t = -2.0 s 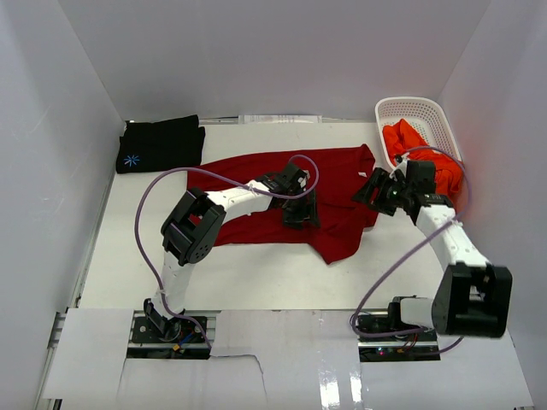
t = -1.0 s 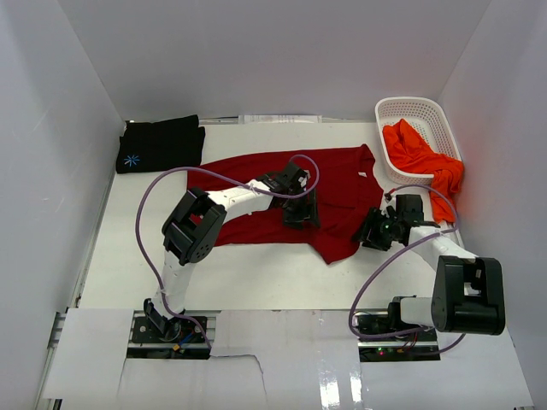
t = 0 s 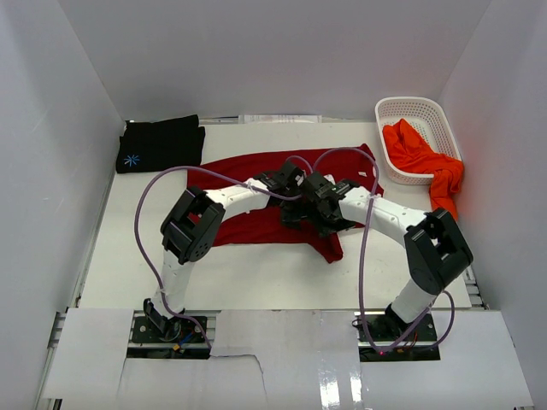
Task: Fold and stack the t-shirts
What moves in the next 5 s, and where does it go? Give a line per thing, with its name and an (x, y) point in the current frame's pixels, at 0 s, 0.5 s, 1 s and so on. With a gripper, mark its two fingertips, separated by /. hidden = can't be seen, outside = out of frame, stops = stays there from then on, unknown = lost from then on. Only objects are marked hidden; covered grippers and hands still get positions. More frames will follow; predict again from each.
robot's left gripper: (300, 229)/(316, 226) (302, 229)/(319, 227) (304, 230)/(320, 227) (304, 230)/(320, 228) (304, 230)/(320, 228) (304, 230)/(320, 228) (304, 230)/(320, 228) (287, 228)/(303, 224) (197, 195)/(211, 185) (183, 247)/(194, 231) (183, 246)/(191, 231)
robot's right gripper: (328, 235)/(345, 229) (342, 224)/(363, 226) (336, 243)/(349, 245) (332, 231)/(345, 231) (334, 228)/(342, 228) (335, 230)/(335, 230) (337, 230)/(337, 230) (356, 246)/(356, 246) (356, 248)/(356, 248) (360, 242)/(360, 242) (360, 241)/(360, 241)

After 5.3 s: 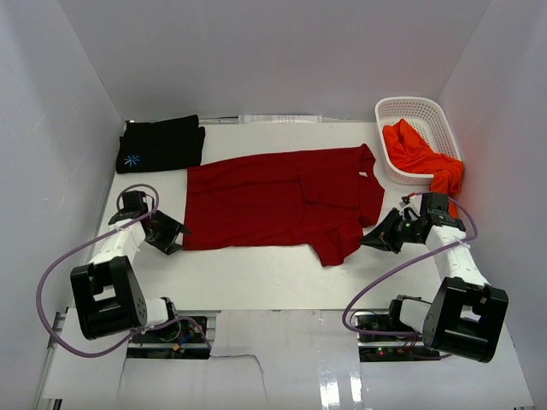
dark red t-shirt: (286, 200) (286, 200) (286, 200) (286, 201) (285, 201) (283, 195) (281, 191) (280, 189) (280, 188) stops
robot's left gripper: (183, 246)/(190, 233) (186, 242)/(189, 237) (189, 248)/(190, 245) (190, 248)/(190, 248) (181, 242)/(181, 242) (177, 227)/(177, 227) (170, 206)/(170, 206) (174, 190)/(174, 190) (183, 192)/(183, 192) (178, 190)/(178, 190) (177, 184)/(177, 184)
robot's right gripper: (360, 241)/(360, 241) (361, 239)/(361, 239) (361, 238)/(361, 238) (360, 237)/(360, 237) (364, 246)/(364, 246) (380, 213)/(380, 213) (380, 204)/(380, 204) (378, 193)/(378, 193) (368, 174)/(368, 174) (365, 159)/(365, 159) (360, 155)/(360, 155)

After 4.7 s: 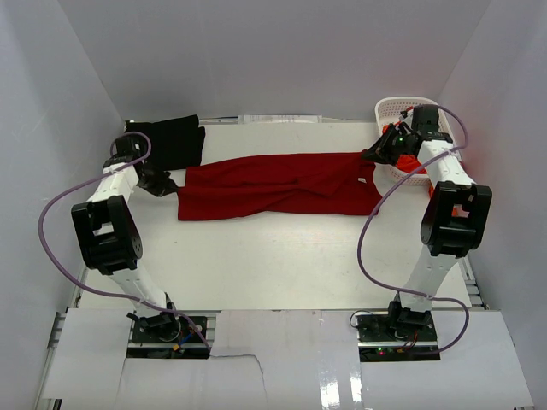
robot's left gripper: (178, 189)/(178, 189) (177, 181)/(177, 181) (181, 180)/(181, 180) (175, 185)/(187, 167) (180, 212)/(195, 195) (185, 210)/(201, 196) (184, 208)/(200, 195) (185, 210)/(193, 204) (188, 211)/(188, 211) (189, 210)/(189, 210) (186, 219)/(199, 207)
robot's right gripper: (362, 157)/(362, 157) (359, 151)/(359, 151) (353, 147)/(353, 147) (346, 159)/(361, 167) (357, 206)/(374, 212) (363, 203)/(380, 208) (369, 208)/(369, 208) (369, 208)/(369, 208) (376, 207)/(376, 207) (383, 210)/(383, 210) (385, 203)/(392, 203)

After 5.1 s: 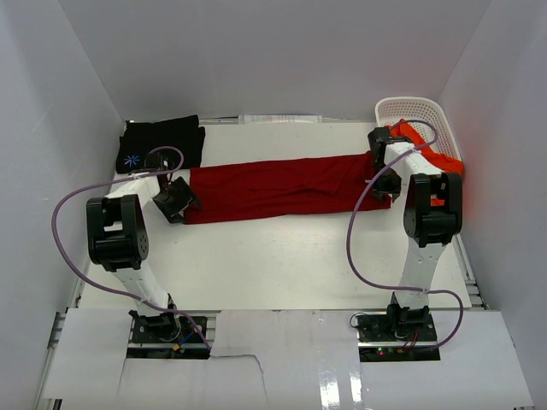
robot's left gripper: (185, 220)/(200, 208) (181, 218)/(196, 206) (184, 187)/(200, 175) (190, 186)/(206, 176) (191, 194)/(206, 185) (191, 195)/(206, 185) (191, 195)/(206, 185) (189, 194)/(205, 186) (187, 193)/(201, 186) (187, 195)/(199, 188) (182, 195)/(196, 188)
robot's right gripper: (384, 201)/(394, 201) (367, 186)/(380, 187) (338, 189)/(347, 189) (323, 196)/(331, 197) (328, 192)/(328, 192) (313, 162)/(313, 162) (301, 163)/(319, 162) (329, 170)/(347, 168) (351, 184)/(354, 184) (354, 192)/(354, 192) (355, 195)/(355, 195)

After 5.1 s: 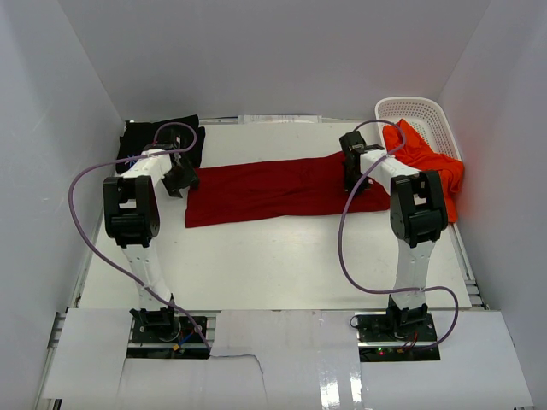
dark red t-shirt: (285, 189) (286, 189) (286, 189) (287, 188) (286, 187) (283, 189) (281, 204) (274, 223) (270, 228) stops
robot's left gripper: (181, 196)/(195, 188) (180, 179)/(196, 170) (197, 200)/(213, 193) (201, 206)/(217, 199) (200, 210)/(217, 204) (208, 239)/(224, 232) (251, 284)/(269, 279) (265, 316)/(284, 311) (283, 318)/(305, 314) (291, 263)/(311, 254) (260, 165)/(278, 159)
robot's right gripper: (356, 195)/(356, 195) (362, 198)/(363, 198) (371, 204)/(371, 204) (373, 207)/(373, 207) (373, 202)/(373, 202) (364, 179)/(364, 179) (344, 155)/(344, 155) (319, 148)/(320, 148) (311, 139)/(311, 139) (314, 131)/(315, 131) (320, 154)/(320, 154)

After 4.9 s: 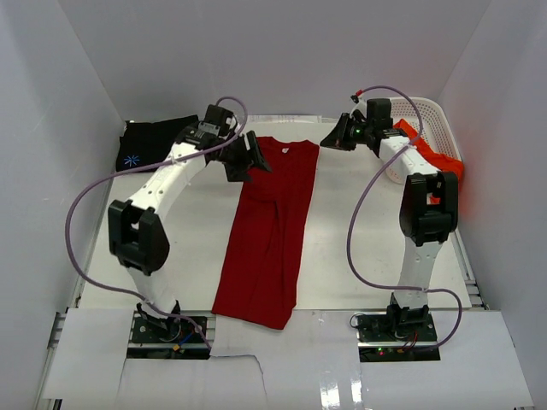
dark red t-shirt: (268, 231) (268, 231) (268, 231) (267, 229) (261, 224) (256, 221) (256, 221) (256, 221) (257, 221) stops
robot's left gripper: (253, 180)/(271, 171) (263, 164)/(280, 162) (261, 175)/(275, 175) (262, 175)/(269, 175) (245, 169)/(252, 168) (235, 167)/(246, 163) (246, 167)/(260, 164) (251, 178)/(265, 176) (254, 188)/(267, 186) stops
robot's right gripper: (321, 144)/(321, 144) (310, 156)/(310, 156) (309, 163)/(309, 163) (309, 171)/(309, 171) (296, 163)/(296, 163) (292, 155)/(298, 157) (292, 207)/(300, 208) (288, 223)/(296, 224) (284, 215)/(289, 215) (286, 214)/(286, 214) (295, 212)/(296, 213)

